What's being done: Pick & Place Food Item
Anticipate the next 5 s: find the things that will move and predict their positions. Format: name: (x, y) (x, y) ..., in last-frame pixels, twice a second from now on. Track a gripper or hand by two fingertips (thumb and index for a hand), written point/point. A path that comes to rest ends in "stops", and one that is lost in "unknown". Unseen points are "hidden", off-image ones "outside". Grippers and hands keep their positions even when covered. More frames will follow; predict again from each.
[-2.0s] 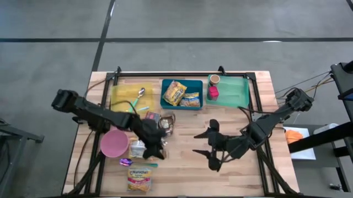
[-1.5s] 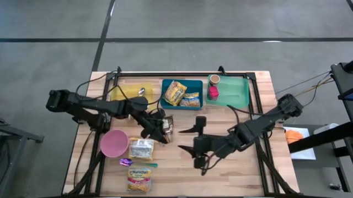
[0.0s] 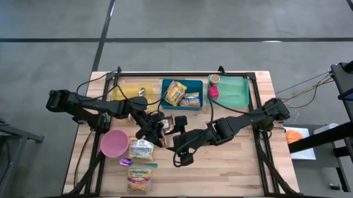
clear spice jar with orange label: (164, 142) (164, 142) (164, 142) (164, 142) (165, 142) (168, 135) (172, 114) (171, 103) (167, 99) (162, 100) (160, 100)
robot's left gripper: (165, 146)/(162, 148) (165, 146)/(162, 148) (165, 146)/(162, 148) (165, 146)/(162, 148) (167, 144)/(161, 147) (165, 130)/(158, 134) (159, 99)/(155, 106) (161, 96)/(156, 105) (162, 93)/(155, 107) (162, 88)/(155, 104) (162, 89)/(154, 104)
robot's right gripper: (167, 148)/(165, 135) (166, 149)/(163, 137) (162, 151)/(159, 139) (162, 149)/(160, 141) (162, 149)/(161, 140) (165, 141)/(166, 132) (173, 117)/(175, 107) (170, 107)/(174, 97) (168, 102)/(172, 93) (160, 103)/(164, 94) (156, 104)/(160, 96)

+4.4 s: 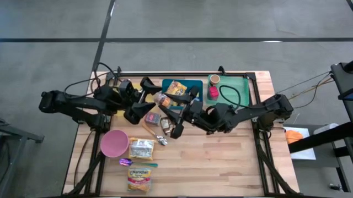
clear spice jar with orange label: (162, 100) (160, 100) (158, 100) (156, 101) (156, 102) (157, 102) (156, 105) (157, 111) (158, 114) stops
robot's left gripper: (162, 89)/(155, 104) (162, 89)/(154, 104) (159, 89)/(152, 102) (158, 92)/(153, 102) (158, 94)/(153, 103) (158, 96)/(154, 104) (157, 98)/(154, 105) (161, 107)/(157, 113) (162, 111)/(158, 117) (165, 115)/(161, 121) (167, 114)/(162, 121)
robot's right gripper: (161, 103)/(165, 94) (156, 105)/(160, 97) (155, 106)/(158, 97) (155, 106)/(158, 97) (154, 109)/(157, 100) (152, 114)/(157, 99) (156, 117)/(162, 103) (163, 121)/(168, 107) (164, 125)/(169, 111) (161, 123)/(165, 110) (158, 126)/(162, 114)

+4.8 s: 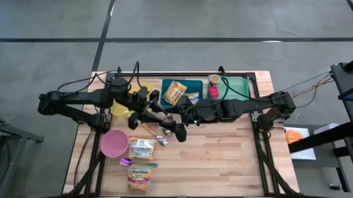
clear spice jar with orange label: (159, 116) (159, 116) (158, 115) (157, 113) (158, 112) (161, 111) (164, 110) (164, 109) (162, 109) stops
robot's left gripper: (167, 115)/(162, 121) (166, 115)/(162, 121) (166, 115)/(161, 121) (166, 114)/(161, 121) (164, 110)/(155, 120) (161, 113)/(152, 122) (164, 106)/(158, 115) (166, 108)/(159, 119) (170, 109)/(163, 121) (170, 108)/(164, 119) (169, 113)/(164, 120)
robot's right gripper: (160, 124)/(163, 112) (157, 125)/(160, 113) (158, 121)/(160, 114) (158, 121)/(159, 114) (158, 119)/(159, 112) (161, 116)/(162, 108) (162, 116)/(163, 108) (162, 113)/(163, 105) (159, 114)/(161, 107) stops

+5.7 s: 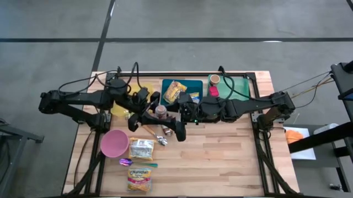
clear spice jar with orange label: (161, 113) (159, 122) (162, 126) (165, 128) (166, 129) (166, 128) (166, 128) (166, 128) (169, 126) hidden hidden
robot's left gripper: (168, 117)/(163, 123) (164, 127)/(159, 133) (163, 131)/(159, 136) (168, 134)/(165, 139) (168, 134)/(165, 139) (168, 134)/(165, 139) (168, 134)/(165, 139) (169, 133)/(164, 139) (167, 127)/(163, 134) (159, 113)/(154, 121) (154, 104)/(148, 113)
robot's right gripper: (158, 120)/(160, 108) (164, 126)/(166, 116) (167, 122)/(169, 114) (169, 126)/(172, 118) (169, 131)/(171, 123) (166, 132)/(168, 124) (166, 131)/(167, 126) (166, 132)/(167, 127) (171, 128)/(172, 123) (190, 104)/(193, 100) (208, 88)/(213, 85)

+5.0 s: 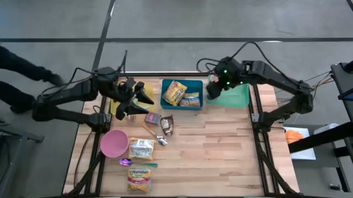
human hand: outside outside outside outside outside (28, 34)/(35, 36) (19, 32)/(24, 33) (12, 33)/(16, 34) (1, 38)/(3, 40) outside outside
robot's left gripper: (154, 104)/(148, 113) (153, 92)/(151, 101) (153, 89)/(152, 97) (153, 87)/(152, 95) (153, 87)/(152, 95) (153, 89)/(152, 96) (156, 97)/(158, 104) (155, 115)/(155, 125) (155, 121)/(151, 131) (154, 129)/(150, 135) (156, 131)/(153, 136)
robot's right gripper: (208, 88)/(213, 85) (222, 84)/(227, 83) (219, 91)/(224, 90) (219, 95)/(224, 94) (218, 98)/(225, 96) (217, 98)/(225, 96) (221, 95)/(229, 93) (210, 99)/(214, 95) (205, 101)/(208, 97) stops

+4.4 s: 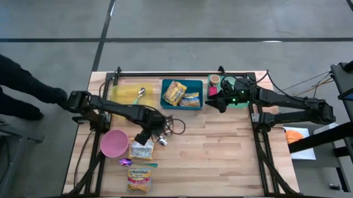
metal spoon with wooden handle: (155, 135) (155, 135) (155, 135) (154, 133) (153, 128) (141, 107) (134, 97) (136, 99) stops
human hand: outside outside outside outside outside outside outside (12, 32)/(18, 34) (1, 35)/(3, 36) outside outside
robot's left gripper: (155, 128)/(151, 135) (156, 131)/(153, 136) (154, 134)/(152, 137) (153, 135)/(152, 136) (151, 131)/(150, 132) (140, 110)/(141, 111) (132, 97)/(133, 97) (137, 98)/(137, 99) (134, 103)/(135, 104) (134, 103)/(136, 104) (134, 103)/(139, 107)

